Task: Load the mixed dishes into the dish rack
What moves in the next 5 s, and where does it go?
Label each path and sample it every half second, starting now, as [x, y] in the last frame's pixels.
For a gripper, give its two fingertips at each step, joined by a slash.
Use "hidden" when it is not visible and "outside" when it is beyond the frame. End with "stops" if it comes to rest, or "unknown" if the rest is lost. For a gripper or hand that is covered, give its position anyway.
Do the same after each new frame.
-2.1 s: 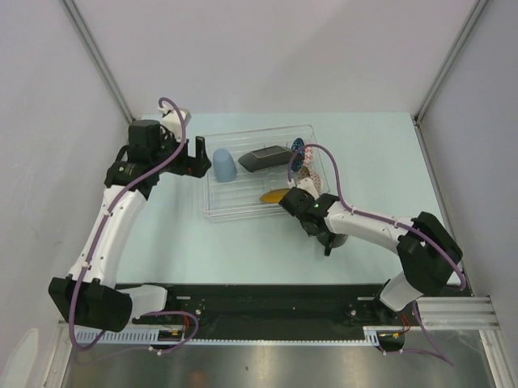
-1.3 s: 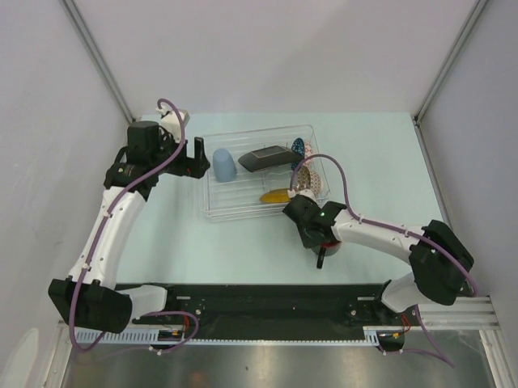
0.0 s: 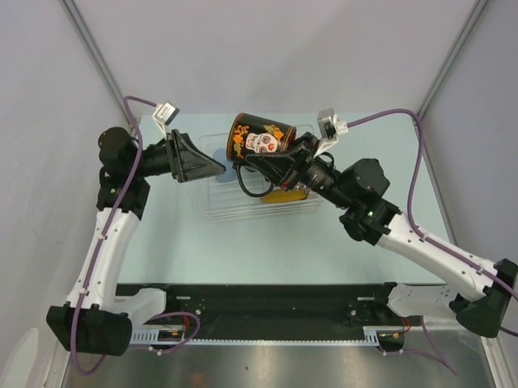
black skull mug: [260, 145] [240, 139] [232, 134] [234, 130] [234, 130] [232, 130] [231, 131] [223, 131] [210, 141] [219, 168] [225, 175]
robot's left gripper: [226, 167]/[224, 168] [236, 174]/[233, 180] [237, 166]/[239, 167] [237, 162]/[238, 162] [238, 163]/[238, 162] [238, 166]/[238, 166] [238, 167]/[238, 166] [225, 162]/[225, 161] [205, 153]/[207, 154] [215, 196]/[218, 197] [215, 198]/[219, 199]
robot's right gripper: [248, 154]/[249, 152] [227, 148]/[228, 146] [220, 142]/[221, 141] [222, 136]/[223, 135] [222, 135]/[224, 134] [223, 135]/[224, 133] [222, 136]/[223, 135] [224, 142]/[227, 134] [275, 155]/[283, 148] [304, 163]/[317, 158] [312, 164]/[326, 160]

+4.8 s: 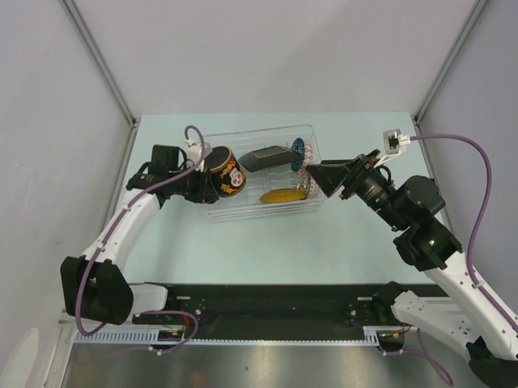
black skull mug: [223, 172] [228, 178] [229, 180] [230, 182] [230, 184] [228, 186] [227, 186] [226, 185] [225, 186] [223, 187] [219, 187]
blue cup: hidden [224, 165] [224, 165] [222, 164] [219, 161] [215, 160] [215, 160] hidden hidden hidden hidden
robot's left gripper: [215, 196]/[218, 197] [217, 199]/[221, 200] [219, 201]/[222, 202] [220, 201]/[223, 203] [217, 201]/[222, 203] [213, 193]/[229, 203] [207, 179]/[225, 190] [218, 163]/[235, 171] [225, 161]/[241, 167] [222, 161]/[237, 168] [215, 170]/[230, 177]
robot's right gripper: [308, 165]/[321, 161] [314, 165]/[328, 162] [317, 165]/[331, 163] [317, 166]/[331, 165] [318, 165]/[332, 164] [319, 163]/[333, 163] [313, 163]/[330, 165] [309, 170]/[328, 172] [312, 176]/[330, 177] stops

